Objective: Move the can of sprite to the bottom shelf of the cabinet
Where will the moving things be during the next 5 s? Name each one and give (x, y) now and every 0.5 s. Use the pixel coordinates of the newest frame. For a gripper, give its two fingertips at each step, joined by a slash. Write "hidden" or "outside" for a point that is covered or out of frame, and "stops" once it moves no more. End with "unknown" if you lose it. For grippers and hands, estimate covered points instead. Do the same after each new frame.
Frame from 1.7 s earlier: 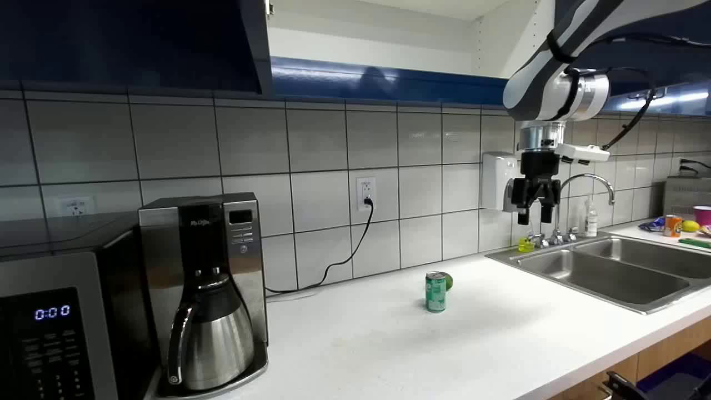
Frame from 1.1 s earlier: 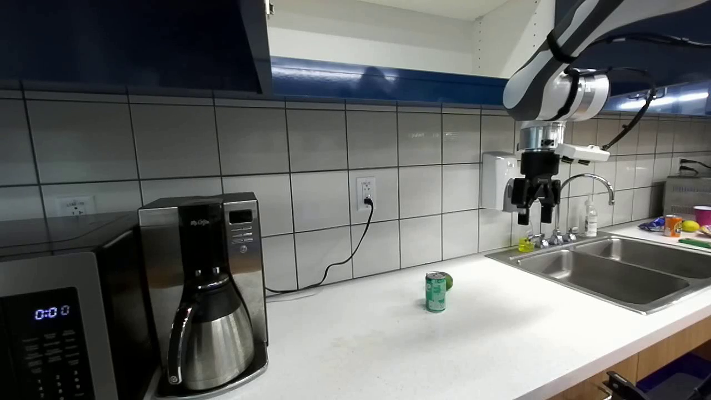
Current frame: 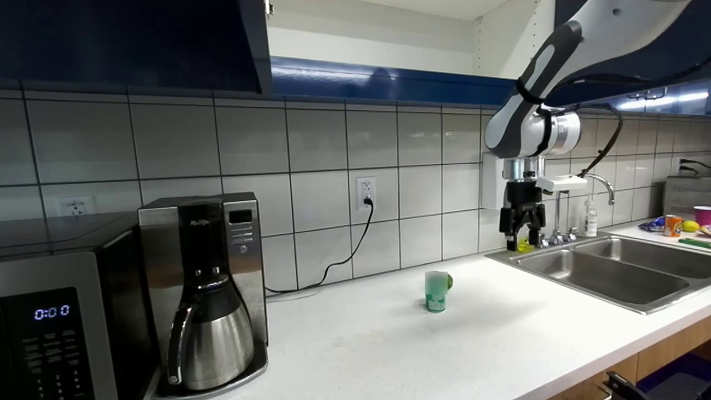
gripper: (533, 244)/(515, 250) (507, 263)/(491, 272) (487, 279)/(472, 289) (471, 282)/(456, 292) (460, 279)/(444, 290) (454, 281)/(437, 291) (450, 281)/(434, 292) (449, 281)/(432, 292) (445, 283)/(430, 293) stops

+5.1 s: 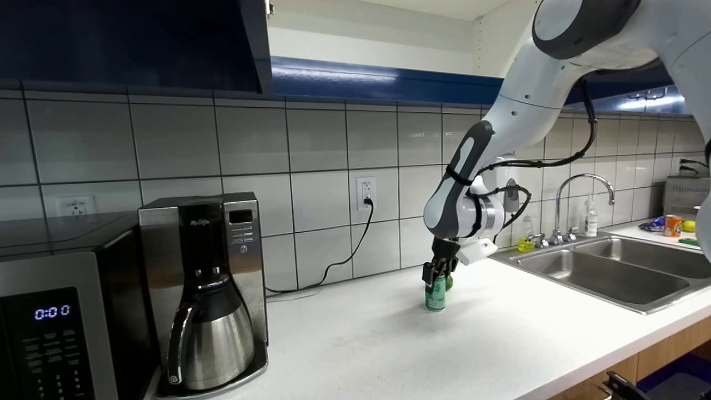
green Sprite can: (435, 291) (437, 281) (442, 269) (448, 257) (454, 244) (461, 225) (468, 206) (473, 182) (472, 153) (468, 125) (463, 108)
gripper: (441, 285)/(430, 292) (442, 277)/(431, 284) (447, 264)/(436, 271) (453, 255)/(442, 261) (460, 240)/(448, 247) (466, 224)/(455, 230) (474, 205)/(463, 210) (480, 179)/(468, 183) (479, 151)/(466, 154) (476, 125)/(461, 127) (470, 107)/(454, 108)

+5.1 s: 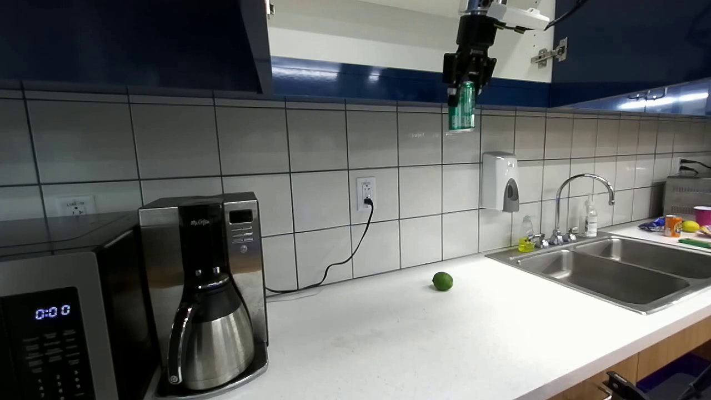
green Sprite can: (462, 106) (460, 91) (457, 76) (452, 62) (447, 49) (441, 35) (432, 31) (424, 37) (418, 47) stops
gripper: (469, 105)/(454, 106) (467, 93)/(450, 93) (465, 76)/(448, 76) (459, 62)/(441, 60) (456, 49)/(437, 48) (451, 37)/(431, 34) (443, 31)/(423, 29) (434, 38)/(414, 36) (428, 50)/(408, 49) (425, 52)/(406, 50) (429, 50)/(401, 47)

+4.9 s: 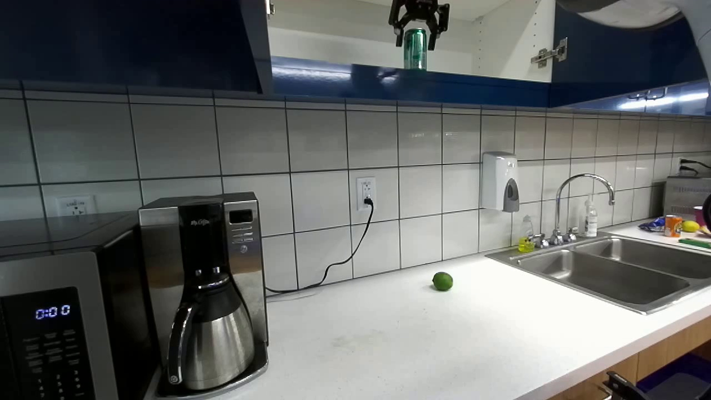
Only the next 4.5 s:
gripper: (429, 50)/(401, 47) (431, 48)/(402, 45) (433, 45)/(404, 41) (442, 39)/(414, 35) (450, 50)/(424, 46) (462, 53)/(440, 49) (488, 67)/(468, 61) (496, 111)/(477, 107) (499, 147)/(481, 146) (500, 146)/(482, 145)

